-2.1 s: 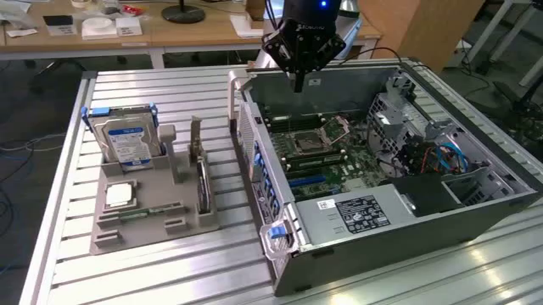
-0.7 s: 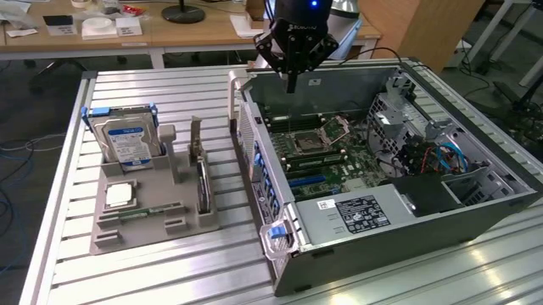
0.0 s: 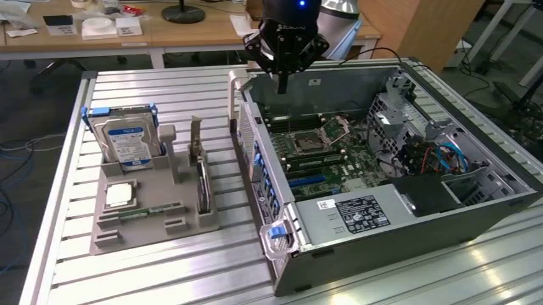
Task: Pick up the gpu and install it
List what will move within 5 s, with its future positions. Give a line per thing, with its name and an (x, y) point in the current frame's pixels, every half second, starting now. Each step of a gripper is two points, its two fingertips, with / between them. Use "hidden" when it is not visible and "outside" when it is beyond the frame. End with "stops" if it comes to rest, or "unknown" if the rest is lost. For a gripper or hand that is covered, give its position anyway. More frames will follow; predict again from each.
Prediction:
gripper: (280, 90)/(279, 90) (275, 91)/(274, 91) (271, 91)/(271, 91) (268, 91)/(267, 91) (265, 92)/(264, 92) (261, 92)/(260, 92) (256, 93)/(256, 93) (252, 93)/(252, 93) (247, 93)/(247, 93) (241, 94)/(241, 94) (235, 94)/(235, 95)

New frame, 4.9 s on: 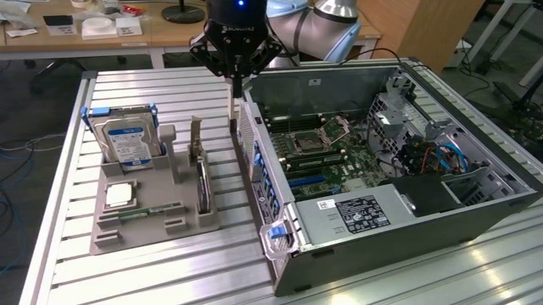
gripper: (236, 94)/(236, 94) (229, 95)/(229, 95) (221, 96)/(221, 96) (214, 96)/(213, 96) (206, 97)/(206, 97) (197, 98)/(197, 98) (190, 99)/(189, 99) (190, 99)/(189, 99) (190, 99)/(189, 99) (190, 99)/(189, 99) (196, 99)/(183, 100)

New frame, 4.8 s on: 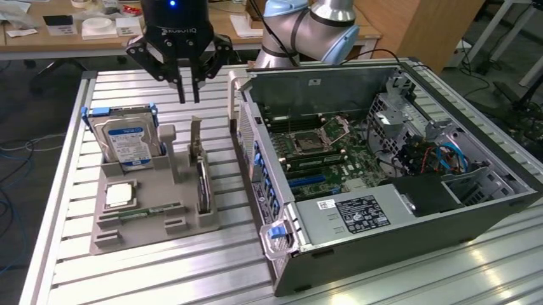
gripper: (193, 99)/(186, 100) (200, 98)/(179, 99) (206, 97)/(173, 99) (209, 96)/(168, 98) (209, 101)/(169, 103) (209, 105)/(169, 109) (209, 108)/(169, 111) (210, 110)/(170, 114) (210, 112)/(170, 116) (210, 114)/(170, 118) (210, 117)/(171, 120)

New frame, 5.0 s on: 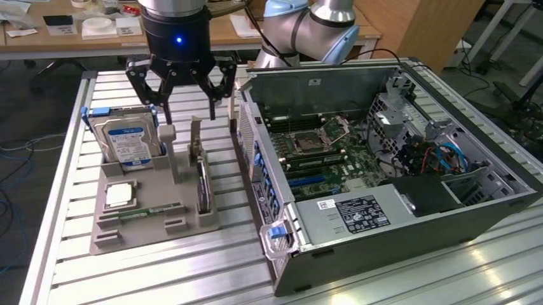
gripper: (210, 117)/(171, 120) (210, 119)/(171, 123) (211, 122)/(172, 126) (211, 124)/(172, 128) (211, 127)/(173, 131) (211, 130)/(173, 134) (211, 133)/(173, 138) (212, 136)/(174, 140) stops

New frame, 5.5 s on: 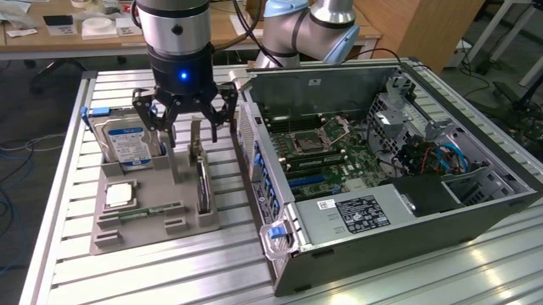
gripper: (212, 139)/(174, 144) (212, 139)/(174, 144) (212, 139)/(174, 144) (212, 143)/(175, 148) (213, 149)/(176, 153) (213, 153)/(177, 158) (214, 158)/(178, 162) (214, 161)/(179, 165) (214, 164)/(179, 168) stops

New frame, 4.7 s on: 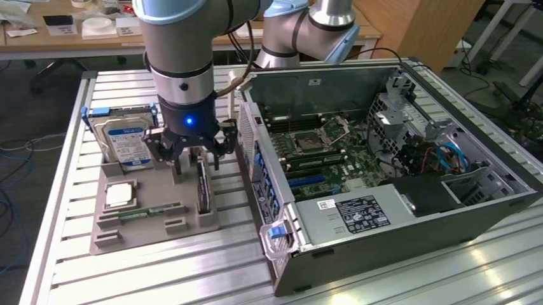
graphics card: (202, 176) (202, 176) (202, 176) (202, 176) (202, 176) (202, 176) (200, 177) (199, 176) (199, 172) (197, 165) (196, 158)
gripper: (214, 167)/(180, 171) (214, 168)/(181, 172) (214, 171)/(181, 175) (215, 175)/(182, 178) (215, 177)/(182, 180) (212, 178)/(186, 180) (207, 179)/(191, 181) (204, 180)/(194, 181) (204, 174)/(193, 175) (203, 166)/(192, 167) (202, 158)/(191, 159)

